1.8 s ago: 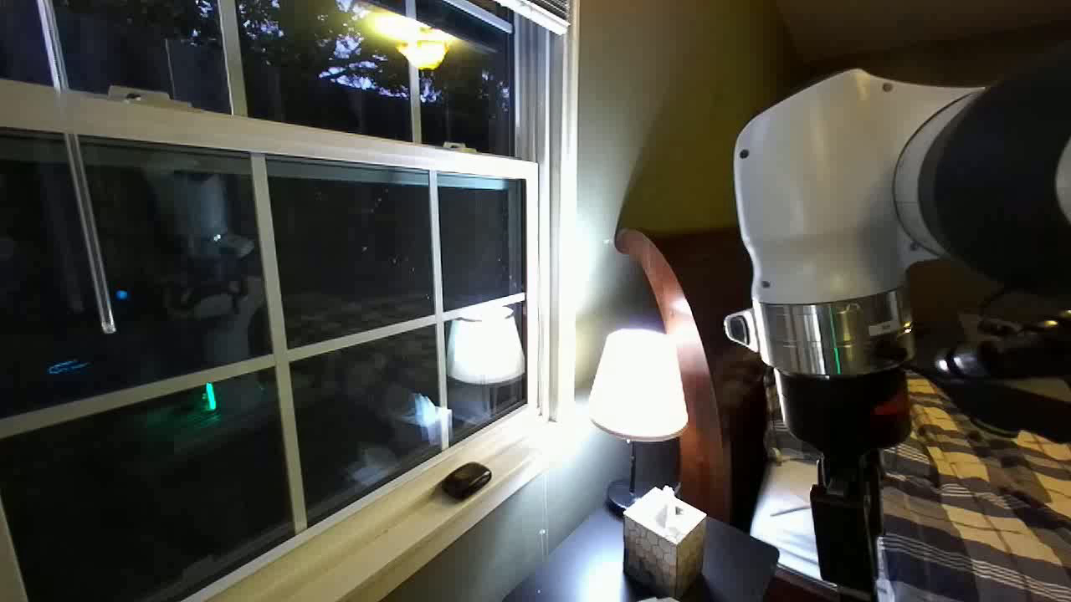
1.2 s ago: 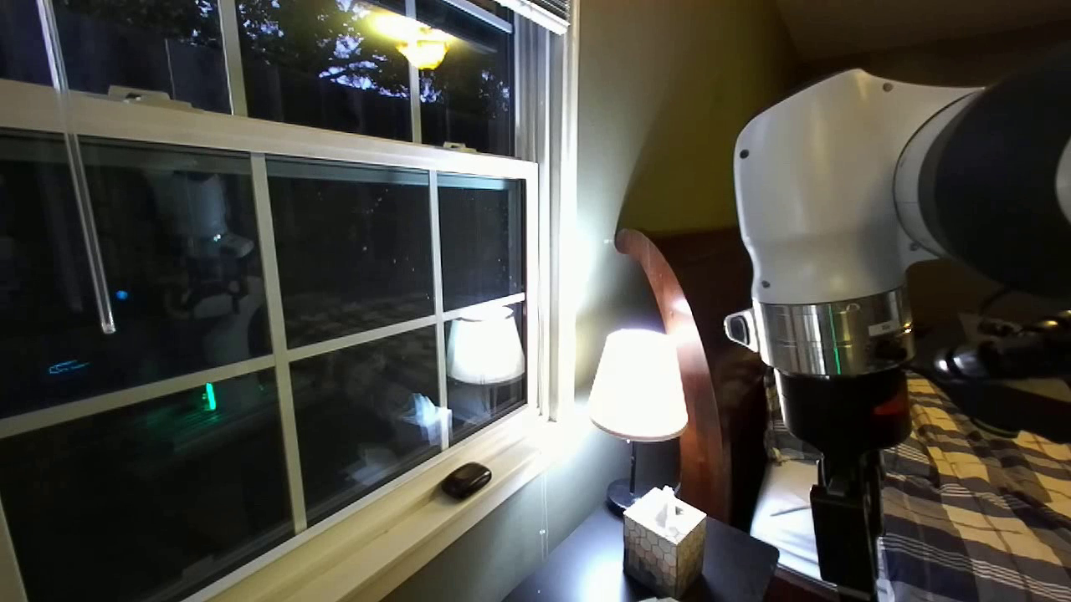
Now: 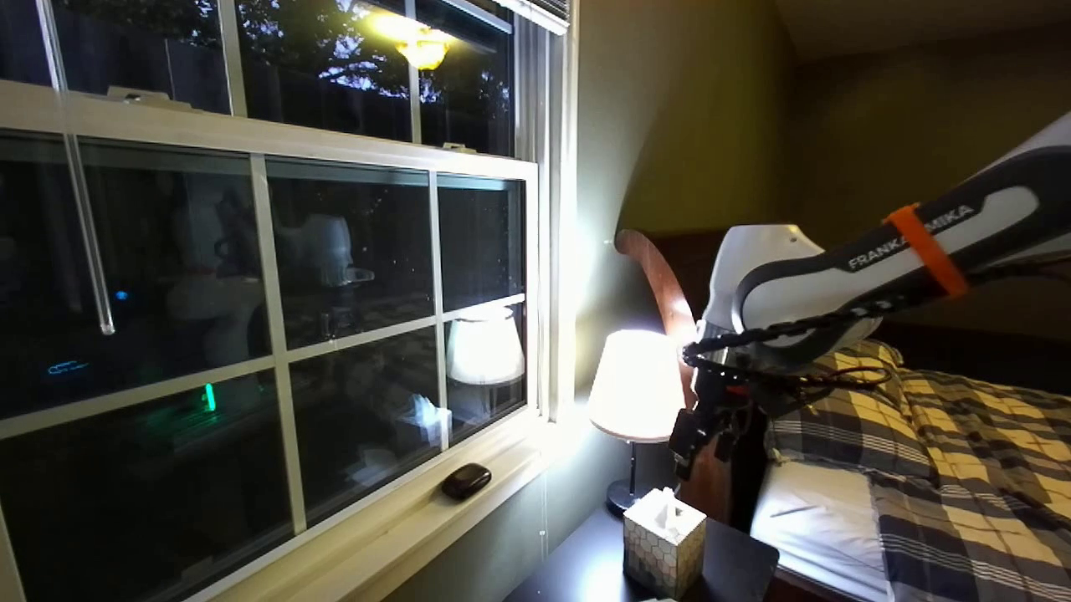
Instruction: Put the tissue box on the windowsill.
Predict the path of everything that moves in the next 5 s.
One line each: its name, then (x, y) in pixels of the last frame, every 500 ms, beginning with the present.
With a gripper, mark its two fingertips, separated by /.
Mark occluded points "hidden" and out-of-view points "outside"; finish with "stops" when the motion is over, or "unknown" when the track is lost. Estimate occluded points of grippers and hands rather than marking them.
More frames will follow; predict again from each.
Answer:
gripper: (720, 458)/(685, 477) (709, 470)/(675, 486) (716, 474)/(684, 489) (716, 475)/(684, 490) (722, 480)/(692, 497) (709, 482)/(683, 498) (701, 489)/(681, 502) (692, 497)/(677, 508) (689, 501)/(677, 509) (686, 505)/(677, 511) (682, 506)/(679, 509)

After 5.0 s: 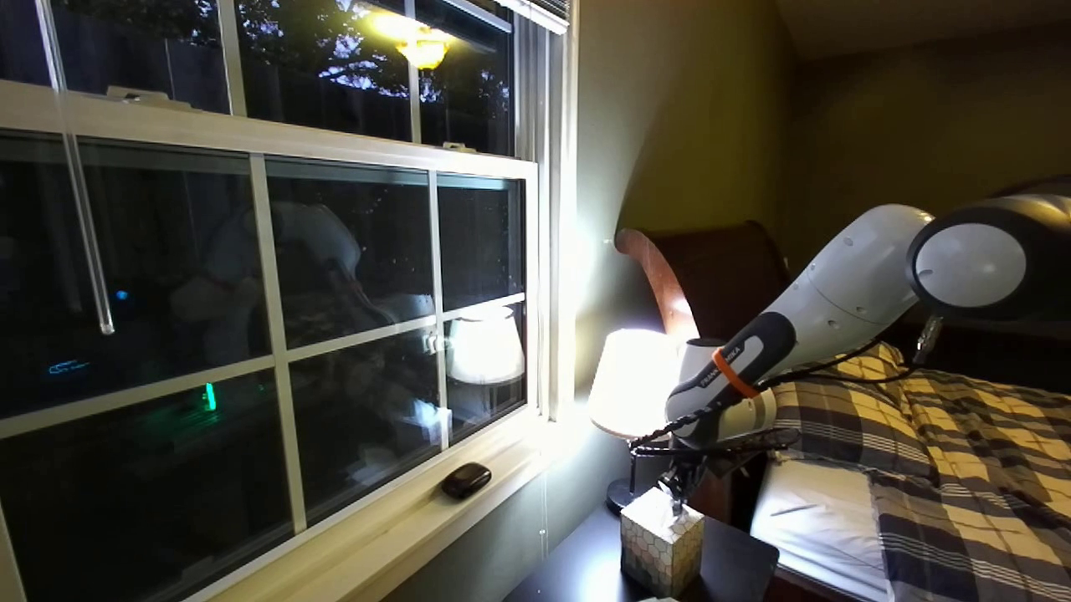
patterned tissue box: (663, 543) (651, 530) (632, 525) (613, 520) (601, 520) (560, 512) (501, 497) (451, 502) (442, 503) (432, 499) (429, 498)
gripper: (682, 506)/(679, 509) (672, 494)/(671, 494) (662, 484)/(661, 485) (638, 471)/(637, 472) (626, 467)/(625, 467) (602, 462)/(602, 463) (531, 444)/(530, 444) (483, 450)/(482, 451) (473, 455)/(472, 455) (462, 451)/(461, 452) (460, 451)/(459, 452)

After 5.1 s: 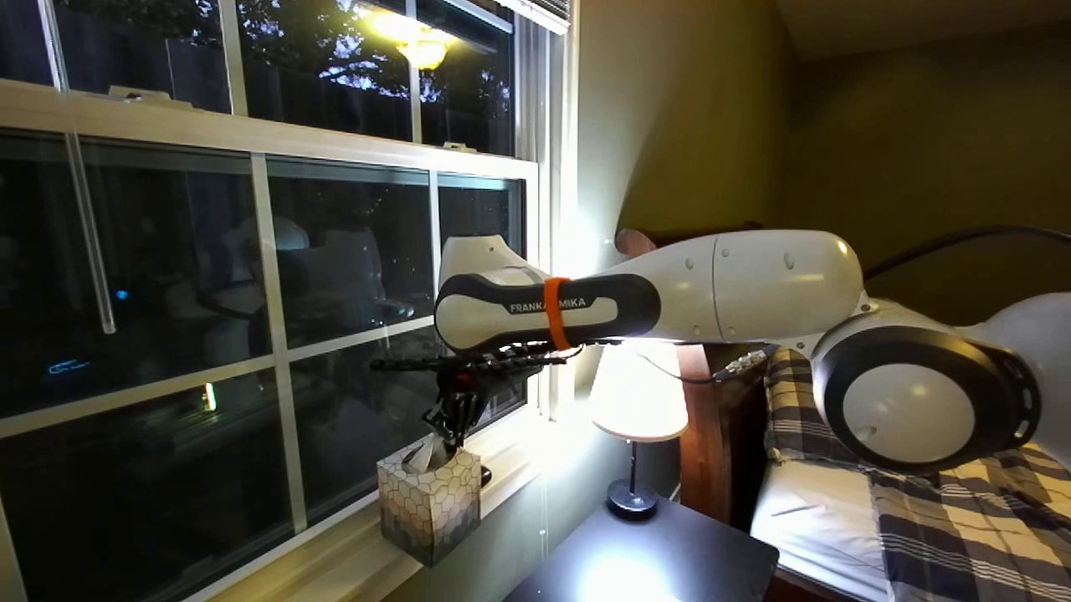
patterned tissue box: (428, 498) (425, 498) (425, 498) (429, 504) (431, 507) (433, 510) (436, 511) (436, 509) (437, 521) (461, 531) (495, 541)
gripper: (458, 451)/(457, 452) (453, 451)/(452, 451) (451, 448)/(450, 448) (459, 443)/(439, 455) (470, 437)/(431, 461) (472, 435)/(433, 460) (475, 435)/(436, 459) (468, 453)/(448, 466) (458, 467)/(455, 469) (483, 474)/(481, 476) (515, 486)/(513, 488)

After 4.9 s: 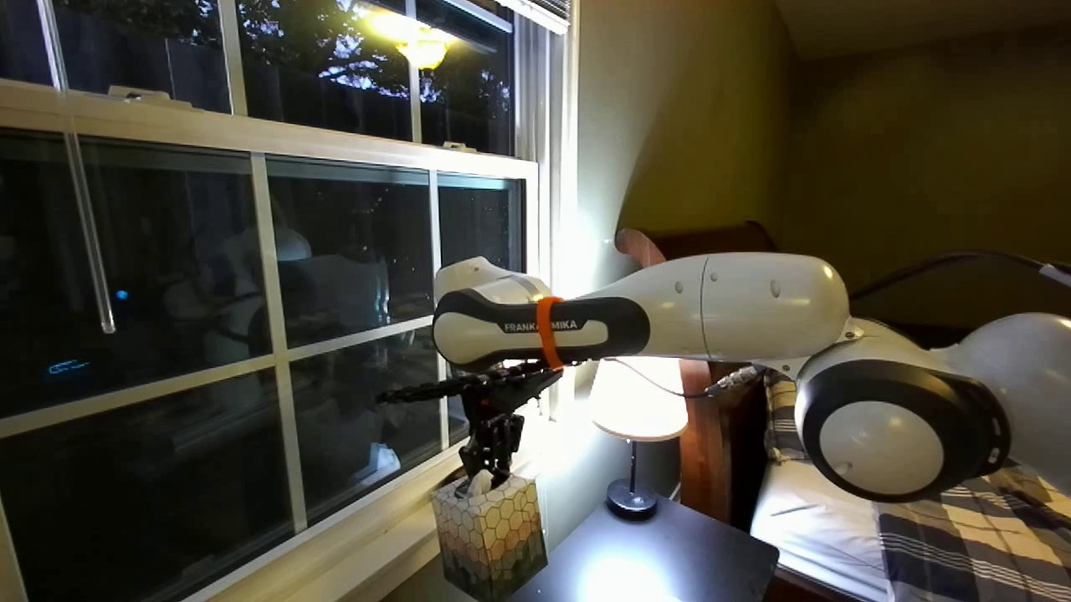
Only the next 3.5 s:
patterned tissue box: (489, 538) (514, 549) (549, 550) (571, 561) stops
gripper: (508, 482)/(506, 484) (530, 499)/(528, 500) (560, 499)/(558, 501) (580, 510)/(579, 512) (583, 518)/(582, 520) (598, 507)/(586, 529) (619, 476)/(597, 505) (676, 437)/(640, 461)

